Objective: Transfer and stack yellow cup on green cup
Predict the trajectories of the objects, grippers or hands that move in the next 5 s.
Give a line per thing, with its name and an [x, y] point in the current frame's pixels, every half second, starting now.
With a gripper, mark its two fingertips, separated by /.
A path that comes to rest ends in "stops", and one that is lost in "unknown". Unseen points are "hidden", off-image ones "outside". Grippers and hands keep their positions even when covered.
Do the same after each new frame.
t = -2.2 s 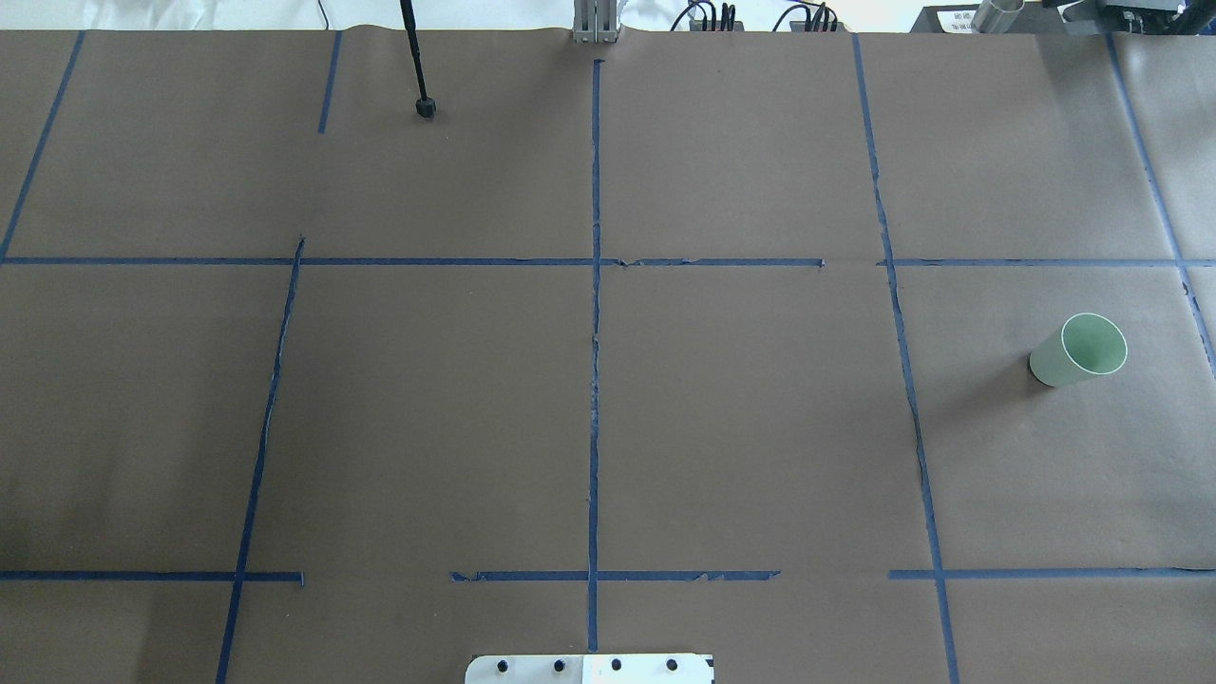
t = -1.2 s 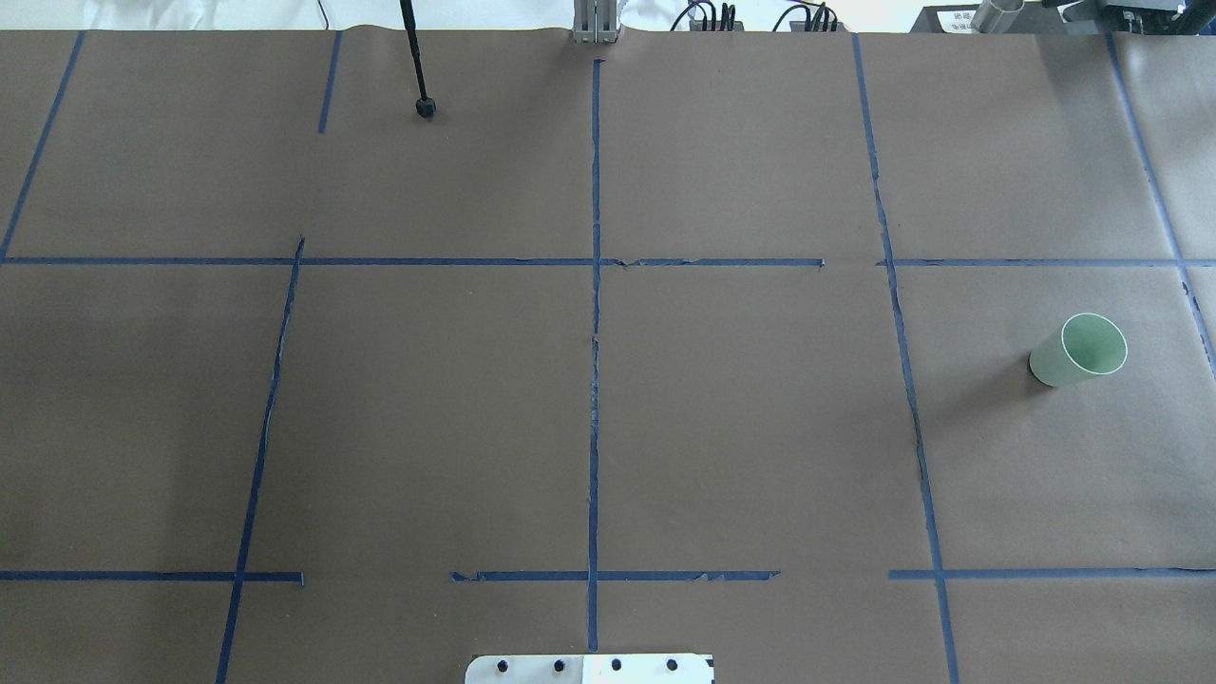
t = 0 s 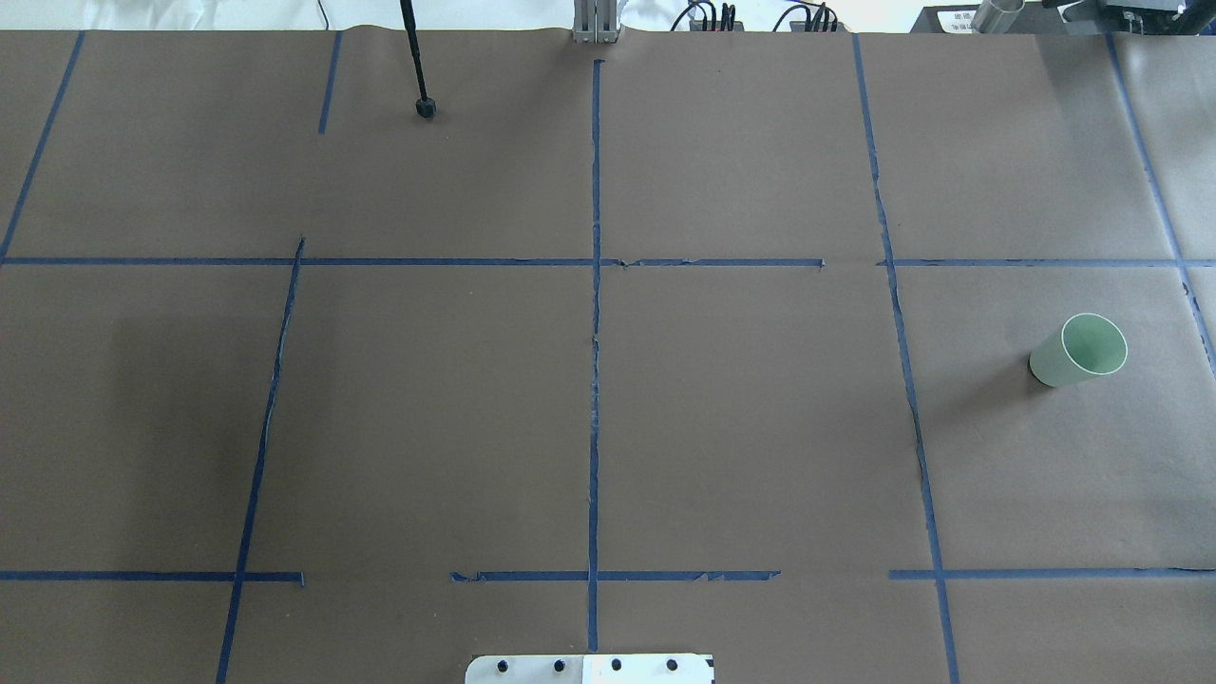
yellow cup: hidden hidden hidden [352, 66] [448, 147] [525, 196] [569, 235] [585, 260] [591, 268] stops
robot's left gripper: outside outside [171, 34]/[228, 17] [348, 82]/[406, 76] [430, 154]/[489, 151] [504, 195]/[563, 194] [543, 229]/[601, 230] [559, 254]/[617, 255] stops
robot's right gripper: outside outside outside [1119, 191]/[1193, 183] [998, 144]/[1076, 144] [892, 152]/[972, 157] [767, 140]/[852, 147] [642, 165]/[732, 168] [608, 220]/[695, 221] [605, 237]/[687, 236] [596, 250]/[672, 250]

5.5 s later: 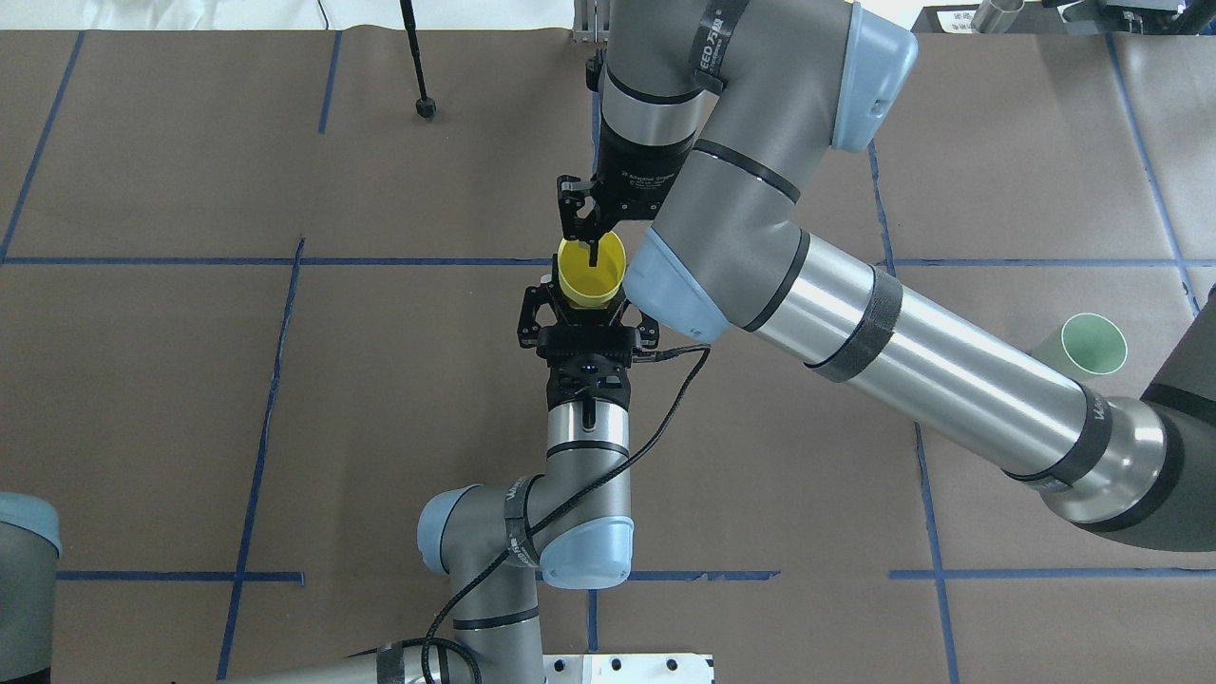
yellow cup: [591, 268] [590, 268] [585, 268] [580, 268] [576, 253] [586, 203] [652, 181] [762, 192] [871, 203] [978, 238] [1046, 259]
robot's left gripper: [562, 258]/[619, 259] [560, 258]/[618, 259] [559, 257]/[616, 258] [550, 261]/[624, 263] [542, 263]/[620, 266] [530, 270]/[607, 274] [524, 259]/[604, 266] [475, 195]/[560, 210] [397, 122]/[478, 140] [319, 148]/[394, 157] [286, 183]/[360, 188]
robot's right gripper: [593, 258]/[659, 257] [594, 268]/[646, 267] [613, 272]/[618, 272] [612, 266]/[615, 266] [612, 252]/[615, 252] [622, 202]/[626, 202] [659, 149]/[662, 150] [769, 164]/[773, 164] [908, 196]/[912, 196] [1022, 238]/[1026, 237] [1086, 255]/[1089, 254]

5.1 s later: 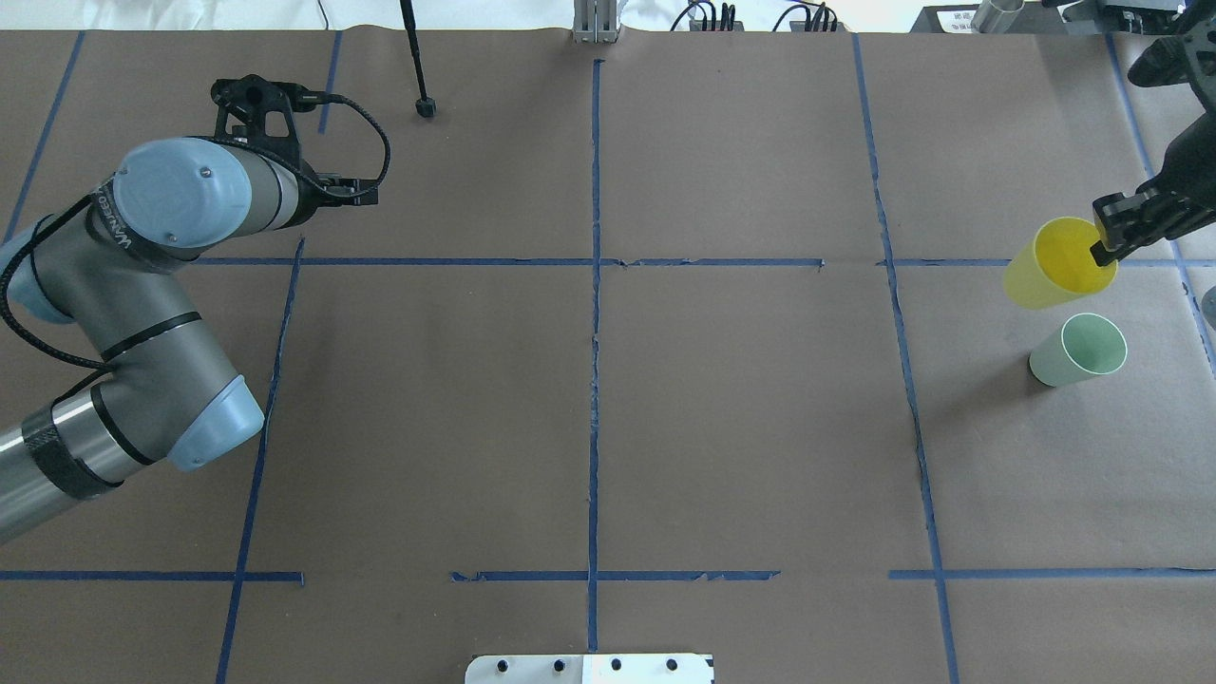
yellow cup: [1060, 262] [1084, 287] [1107, 311] [1124, 328] [1123, 326] [1123, 325] [1101, 337] [1089, 344] stops
robot's left gripper: [288, 186]/[362, 191] [296, 191]/[370, 193] [299, 191]/[373, 193] [299, 192]/[373, 193] [300, 192]/[374, 193] [301, 192]/[375, 192] [303, 190]/[377, 190] [305, 205]/[379, 206] [227, 201]/[308, 222] [28, 193]/[106, 225] outside
robot's right gripper: [1098, 258]/[1101, 257] [1139, 276]/[1142, 275] [1149, 300]/[1152, 300] [1164, 325]/[1167, 324] [1162, 321]/[1164, 320] [1160, 318]/[1163, 318] [1156, 319]/[1170, 316] [1141, 307]/[1213, 295] [1213, 284]/outside outside outside

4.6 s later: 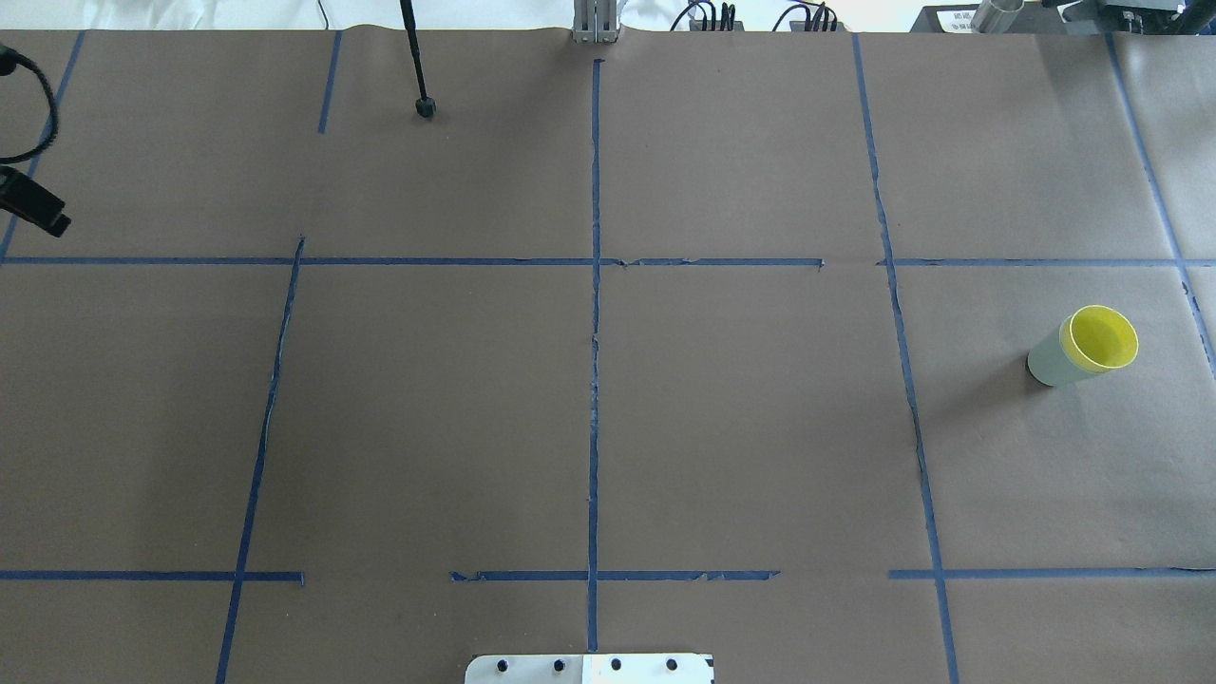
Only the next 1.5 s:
robot's left gripper: outside/[55, 227] outside outside outside

